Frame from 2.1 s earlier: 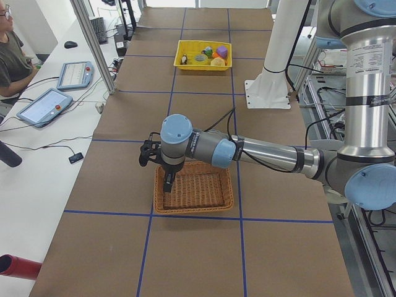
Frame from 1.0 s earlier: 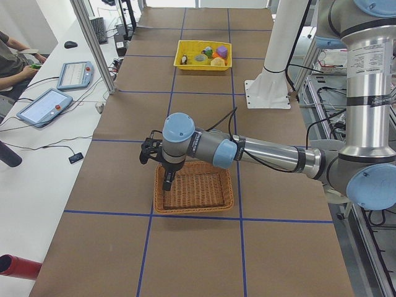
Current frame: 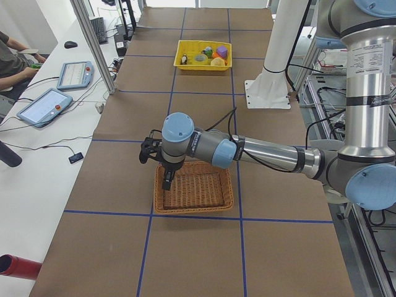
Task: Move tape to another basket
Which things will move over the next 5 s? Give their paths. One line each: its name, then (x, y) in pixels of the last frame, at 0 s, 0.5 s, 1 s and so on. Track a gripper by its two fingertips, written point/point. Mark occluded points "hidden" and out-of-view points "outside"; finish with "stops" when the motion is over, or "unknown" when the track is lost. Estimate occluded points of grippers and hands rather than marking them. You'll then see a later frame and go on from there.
robot's left gripper: (167, 186)/(172, 165) (167, 186)/(173, 165) (167, 186)/(173, 165) (168, 187)/(173, 167) (167, 187)/(173, 166) (167, 187)/(173, 166) (167, 187)/(173, 166) (167, 187)/(173, 166) (167, 187)/(173, 166) (171, 177)/(177, 156) (176, 164)/(182, 142)
robot's right gripper: (191, 1)/outside (192, 2)/outside (193, 4)/(190, 1) (195, 11)/(193, 10) (191, 32)/(189, 28) (193, 53)/(192, 48) (197, 59)/(196, 54) (198, 60)/(197, 57) (198, 57)/(197, 56) (194, 52)/(193, 51) (200, 56)/(199, 56)

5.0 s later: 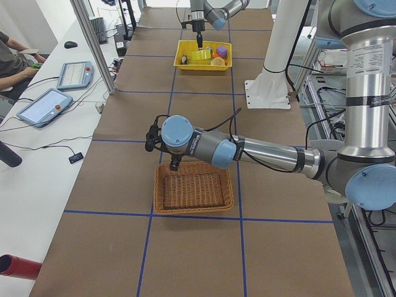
yellow tape roll: (201, 54) (204, 54) (207, 53) (208, 53) (208, 53) (207, 52) (207, 51) (208, 49) (212, 48) (215, 49) (216, 49)
robot's left gripper: (176, 164)/(181, 143) (180, 153)/(182, 131) (179, 140)/(182, 119) (172, 136)/(181, 117) (175, 114)/(181, 97) (182, 103)/(185, 85) (190, 87)/(187, 70) (202, 66)/(197, 50) (208, 56)/(203, 40) (211, 53)/(206, 38) (213, 50)/(209, 37)
robot's right gripper: (199, 56)/(199, 56) (207, 56)/(207, 56) (208, 57)/(208, 59) (208, 58)/(208, 60) (207, 58)/(208, 60) (207, 58)/(207, 60) (206, 57)/(206, 60) (208, 56)/(209, 59) (210, 56)/(211, 59) (215, 58)/(215, 61) (215, 57)/(216, 60)

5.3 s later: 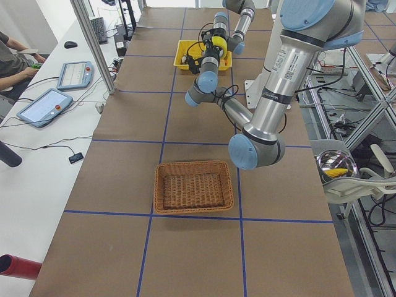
yellow tape roll: (217, 48) (217, 47) (217, 46) (207, 62) (193, 82) (180, 111) (169, 147) (170, 172) (181, 178) (187, 183) (187, 186)
robot's left gripper: (214, 48)/(210, 36) (214, 43)/(212, 39) (215, 42)/(213, 38) (209, 50)/(208, 46) (197, 77)/(197, 73) (173, 101)/(173, 97) (163, 140)/(164, 135) (171, 164)/(171, 160) (182, 172)/(182, 168) (189, 175)/(189, 171) (188, 178)/(188, 174)
robot's right gripper: (216, 56)/(216, 59) (215, 55)/(216, 59) (213, 48)/(216, 61) (206, 45)/(208, 58) (197, 47)/(196, 56) (180, 36)/(179, 38) (178, 31)/(176, 28) (184, 24)/(181, 20) (191, 24)/(189, 20) stops

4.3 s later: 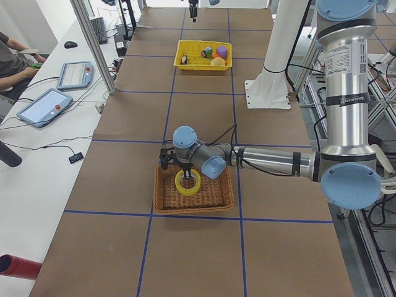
robot's left gripper: (187, 174)/(187, 170) (189, 177)/(188, 173) (186, 179)/(186, 175) (185, 183)/(186, 177) (181, 179)/(183, 163) (174, 176)/(181, 159) (177, 186)/(184, 167) (176, 193)/(183, 173) stops
robot's right gripper: (193, 25)/(191, 21) (194, 26)/(191, 22) (194, 26)/(191, 22) (193, 26)/(191, 22) (193, 23)/(191, 19) (192, 16)/(190, 12) (193, 7)/(190, 1) stops

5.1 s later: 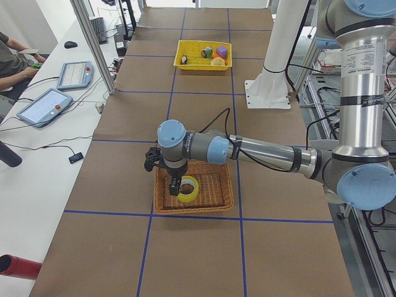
robot's left gripper: (177, 193)/(182, 173) (179, 191)/(184, 172) (180, 193)/(186, 173) (178, 194)/(184, 174) (172, 193)/(179, 174) (164, 195)/(171, 176) stops
robot's right gripper: (193, 5)/(190, 0) (194, 6)/(191, 1) (195, 6)/(193, 1) (194, 6)/(193, 1) (195, 9)/(193, 3) (193, 13)/(191, 7) stops

